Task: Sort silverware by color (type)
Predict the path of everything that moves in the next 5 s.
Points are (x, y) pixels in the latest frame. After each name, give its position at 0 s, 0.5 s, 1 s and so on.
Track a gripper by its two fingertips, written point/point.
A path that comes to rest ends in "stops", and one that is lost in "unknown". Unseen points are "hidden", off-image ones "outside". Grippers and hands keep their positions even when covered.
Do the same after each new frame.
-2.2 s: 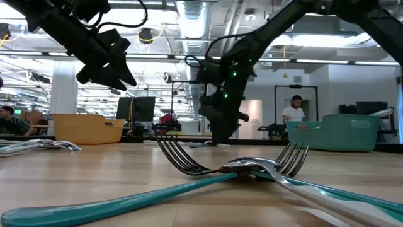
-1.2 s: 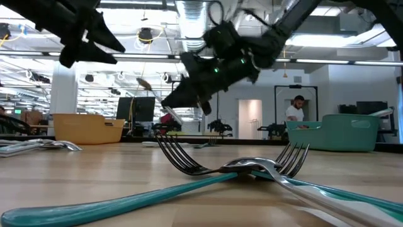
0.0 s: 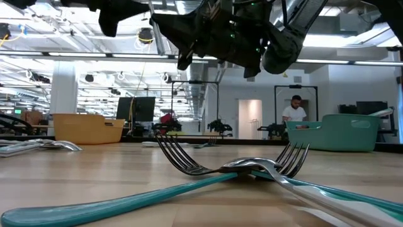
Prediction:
spoon with white and teal patterned handle: (155, 27) (146, 23) (98, 36) (134, 50) (148, 53) (153, 58) (201, 77) (282, 93) (326, 108) hidden hidden
robot's left gripper: (153, 8)/outside outside (111, 17)/(111, 17) (141, 38)/(141, 38) (152, 42)/(152, 42) (156, 42)/(156, 42) (140, 56)/(142, 51) (117, 64)/(120, 59) (106, 66)/(109, 61) (105, 67)/(108, 62) (112, 71)/(115, 66)
robot's right gripper: (154, 16)/(153, 17) (145, 5)/(144, 10) (148, 39)/(148, 50) (169, 58)/(170, 65) (144, 44)/(147, 58) (149, 66)/(150, 67) (186, 80)/(187, 81) (292, 102)/(293, 101) (339, 110)/(339, 108) (328, 117)/(334, 110) (229, 98)/(237, 100)

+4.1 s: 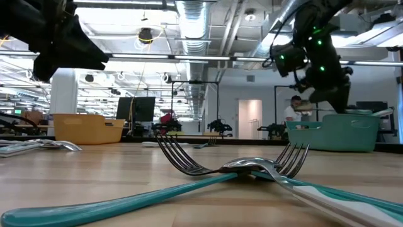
fork with teal handle: (205, 144) (205, 144) (205, 144) (205, 144) (207, 143) (209, 142) (237, 135) (254, 136) (253, 144) stops
robot's left gripper: (105, 66)/(108, 61) (106, 67)/(109, 62) (111, 72)/(115, 67) (111, 70)/(114, 65) (110, 71)/(114, 65) (111, 70)/(114, 64) (111, 70)/(114, 64) (109, 72)/(113, 67) (106, 72)/(109, 66) (105, 72)/(107, 66) (105, 80)/(109, 75)
robot's right gripper: (346, 114)/(347, 111) (308, 112)/(315, 106) (220, 104)/(228, 106) (209, 132)/(218, 134) (210, 140)/(218, 142) (209, 139)/(211, 140) (216, 142)/(216, 142) (234, 145)/(235, 145) (250, 142)/(253, 143) (251, 147)/(254, 146) (249, 143)/(251, 143)

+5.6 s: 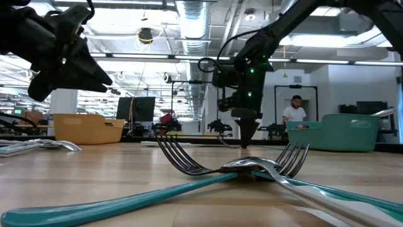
fork with teal handle: (253, 146) (178, 91) (163, 65) (149, 45) (154, 50) (142, 21) (133, 7) (125, 3) (132, 7) (145, 48) (119, 96)
robot's left gripper: (107, 88)/(111, 83) (115, 81)/(118, 76) (116, 77)/(120, 73) (106, 89)/(106, 86) (93, 86)/(92, 81) (109, 40)/(96, 26) (113, 2)/outside (139, 7)/outside outside (149, 45)/(149, 45) (126, 88)/(126, 88)
robot's right gripper: (244, 148)/(244, 148) (177, 92)/(178, 92) (157, 58)/(158, 59) (144, 25)/(145, 26) (151, 34)/(152, 34) (139, 1)/(140, 2) outside outside outside outside/(142, 9) (142, 30)/(147, 41)

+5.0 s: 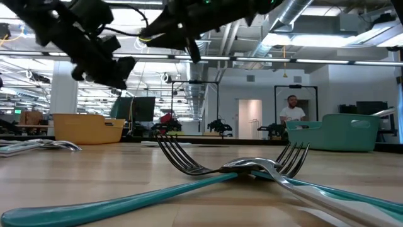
fork with teal handle: (119, 96) (103, 92) (95, 107) hidden hidden hidden hidden hidden hidden hidden hidden
fork with teal handle: (170, 190) (170, 190) (170, 190) (170, 190) (170, 190) (179, 189) (179, 189) (179, 189) (176, 189) (168, 182) (164, 183)
robot's left gripper: (126, 88)/(126, 88) (111, 87)/(111, 87) (95, 96)/(97, 96) (101, 105)/(108, 105) (137, 61)/(139, 56) (147, 42)/(150, 37) (158, 32)/(161, 25) (185, 29)/(187, 18) (192, 29)/(193, 19) (193, 36)/(194, 25) (189, 48)/(187, 35)
robot's right gripper: (142, 30)/(147, 41) (153, 39)/(157, 49) (151, 22)/(155, 35) (212, 84)/(218, 87) (224, 114)/(231, 119) (261, 91)/(268, 97) (297, 55)/(302, 62) (319, 118)/(331, 118) (300, 158)/(316, 168) (327, 129)/(325, 154) (312, 163)/(316, 186)

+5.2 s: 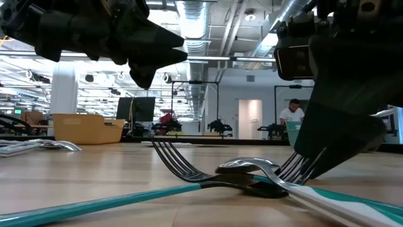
fork with teal handle: (165, 192) (154, 163) (191, 136) (205, 113) (197, 101) (147, 88) (108, 93) hidden hidden hidden hidden
fork with teal handle: (281, 182) (288, 180) (234, 156) (189, 156) (171, 158) stops
spoon with white and teal patterned handle: (308, 194) (303, 193) (244, 167) (175, 163) (146, 163) stops
robot's left gripper: (186, 54)/(183, 43) (185, 63)/(182, 53) (174, 74)/(173, 68) (186, 93)/(186, 90) (202, 109)/(202, 107) (157, 99)/(157, 99) (107, 94)/(107, 94) (95, 104)/(100, 106) (122, 95)/(129, 96) (154, 73)/(158, 74) (146, 53)/(148, 50)
robot's right gripper: (307, 161)/(311, 184) (281, 165)/(283, 168) (270, 118)/(270, 119) (266, 81)/(267, 80) (244, 62)/(244, 62) (234, 91)/(240, 91) (235, 114)/(243, 111) (233, 115)/(241, 111) (214, 105)/(221, 106) (203, 59)/(209, 68) (182, 113)/(189, 117)

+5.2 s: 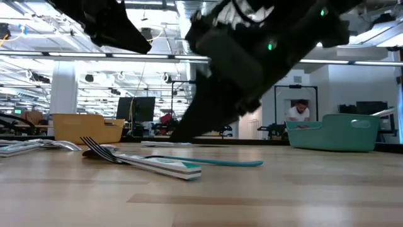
fork with teal handle: (171, 158) (199, 141) (246, 112) (229, 55) (215, 47) (200, 55) (170, 75) (125, 87) hidden hidden hidden
spoon with white and teal patterned handle: (146, 163) (174, 158) (222, 148) (230, 148) (230, 148) (230, 148) (230, 148) (230, 148) (230, 148) (230, 148) (224, 148)
robot's left gripper: (147, 51)/(150, 49) (134, 30)/(136, 27) (137, 36)/(138, 31) (147, 20)/(151, 12) (198, 29)/(204, 21) (200, 40)/(201, 39) (185, 69)/(185, 69) (126, 80)/(126, 80) (104, 88)/(104, 88) (98, 94)/(104, 97) (121, 78)/(128, 80)
robot's right gripper: (173, 136)/(182, 136) (191, 172)/(195, 169) (231, 113)/(231, 113) (222, 51)/(222, 51) (208, 38)/(208, 38) (202, 50)/(203, 50) (199, 58)/(199, 58) (209, 80)/(214, 80) (212, 92)/(217, 92) (217, 136)/(222, 135) (216, 151)/(220, 150)

